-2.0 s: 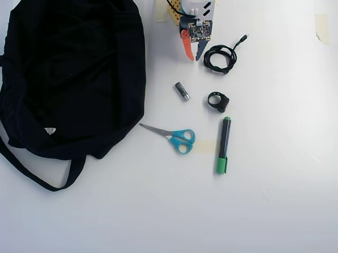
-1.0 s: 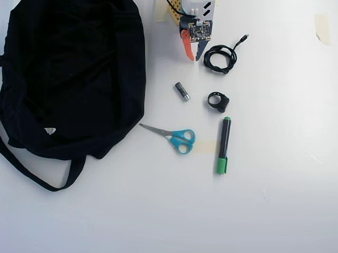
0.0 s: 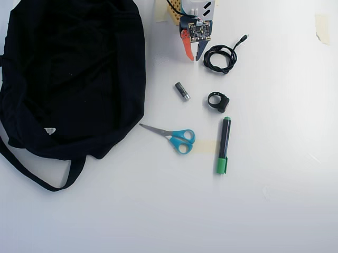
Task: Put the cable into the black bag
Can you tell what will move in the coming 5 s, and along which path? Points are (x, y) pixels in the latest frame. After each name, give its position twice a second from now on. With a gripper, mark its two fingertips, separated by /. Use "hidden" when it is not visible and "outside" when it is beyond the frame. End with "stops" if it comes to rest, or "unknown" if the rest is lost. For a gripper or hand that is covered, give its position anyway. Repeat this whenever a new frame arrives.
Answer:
gripper: (196, 63)/(196, 63) (198, 74)/(198, 74) (208, 83)/(208, 83) (222, 99)/(222, 99) (231, 129)/(230, 129) (233, 134)/(233, 134) (227, 137)/(227, 137) (213, 98)/(213, 98) (212, 69)/(212, 69) (211, 67)/(211, 67) (229, 62)/(229, 62)

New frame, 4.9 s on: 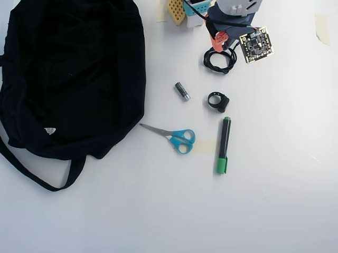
gripper: (226, 63)/(226, 63) (239, 58)/(239, 58) (234, 58)/(234, 58) (231, 58)/(231, 58) (228, 62)/(228, 62) (228, 66)/(218, 77) (228, 63)/(208, 82) (227, 64)/(206, 83) (225, 68)/(205, 85) stops

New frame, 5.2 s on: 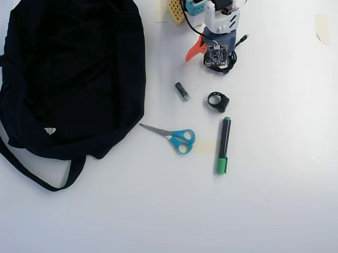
coiled black cable: (222, 57) (231, 60) (234, 65) (243, 72) (253, 65) (242, 57) (199, 68) (156, 70) (93, 51) (62, 36) (64, 29)
gripper: (224, 70)/(209, 84) (225, 71)/(221, 74) (224, 70)/(224, 70) (233, 76)/(233, 76) (244, 70)/(243, 70) (230, 61)/(230, 61) (188, 67)/(188, 67) (149, 66)/(149, 66) (88, 31)/(88, 31) (47, 15)/(39, 5) (141, 84)/(121, 78)

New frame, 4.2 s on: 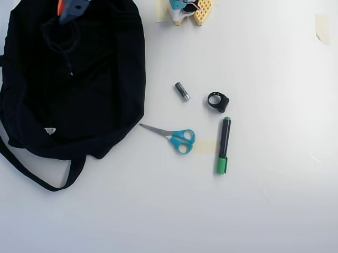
coiled black cable: (61, 40) (63, 33) (64, 27) (66, 21) stops
gripper: (53, 26)/(53, 25) (51, 23)/(34, 5) (176, 93)/(166, 93) (203, 84)/(203, 84) (207, 64)/(207, 64) (205, 67)/(204, 67) (199, 63)/(199, 63) stops

